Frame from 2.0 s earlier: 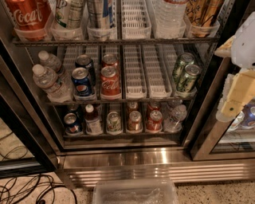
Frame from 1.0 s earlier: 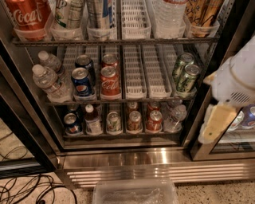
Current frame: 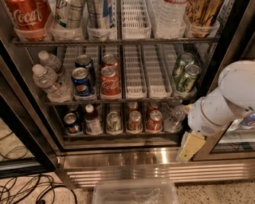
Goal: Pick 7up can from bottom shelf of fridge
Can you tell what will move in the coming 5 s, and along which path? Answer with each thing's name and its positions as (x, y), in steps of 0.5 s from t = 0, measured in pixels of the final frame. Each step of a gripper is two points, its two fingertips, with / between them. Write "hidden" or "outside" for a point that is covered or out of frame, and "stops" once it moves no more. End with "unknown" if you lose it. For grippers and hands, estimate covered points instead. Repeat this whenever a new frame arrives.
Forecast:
robot gripper: (180, 161)/(184, 108) (166, 169)/(172, 120) (149, 176)/(159, 129) (132, 181)/(145, 135) (125, 185)/(138, 138) (121, 185)/(135, 139) (114, 182)/(134, 139) (109, 173)/(134, 135) (104, 166)/(134, 133) (102, 162)/(136, 133) (100, 159)/(137, 133)

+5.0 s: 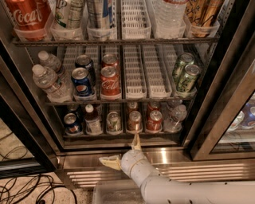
robot gripper: (100, 159)/(137, 133) (98, 158)/(135, 133) (97, 157)/(134, 132) (96, 156)/(133, 131) (96, 154)/(131, 129) (97, 149)/(129, 129) (97, 145)/(127, 128) (99, 140)/(126, 126) (100, 137)/(125, 125) (100, 136)/(126, 123) (101, 134)/(126, 122)

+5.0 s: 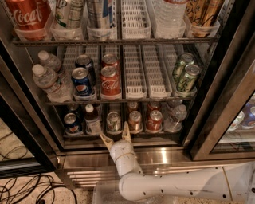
robot gripper: (101, 134)/(126, 122) (101, 131)/(125, 120) (101, 128)/(125, 119) (102, 125)/(124, 118) (102, 124)/(125, 116) (103, 122)/(125, 116) stops

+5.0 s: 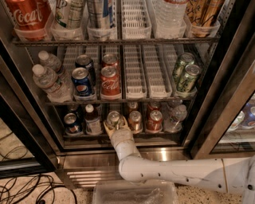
silver-green 7up can: (115, 122) (115, 121) (115, 121) (116, 120) (112, 120) (112, 122) (111, 127) (116, 133) (121, 139) (124, 140) (121, 146)
robot gripper: (104, 121)/(124, 117) (105, 120)/(124, 116) (105, 120)/(124, 116) (106, 120)/(125, 115) (102, 122)/(120, 116) (102, 125)/(120, 118) (100, 131)/(119, 124) (105, 137)/(124, 128) (110, 143)/(128, 133) (114, 145)/(131, 133) (112, 151)/(128, 136)

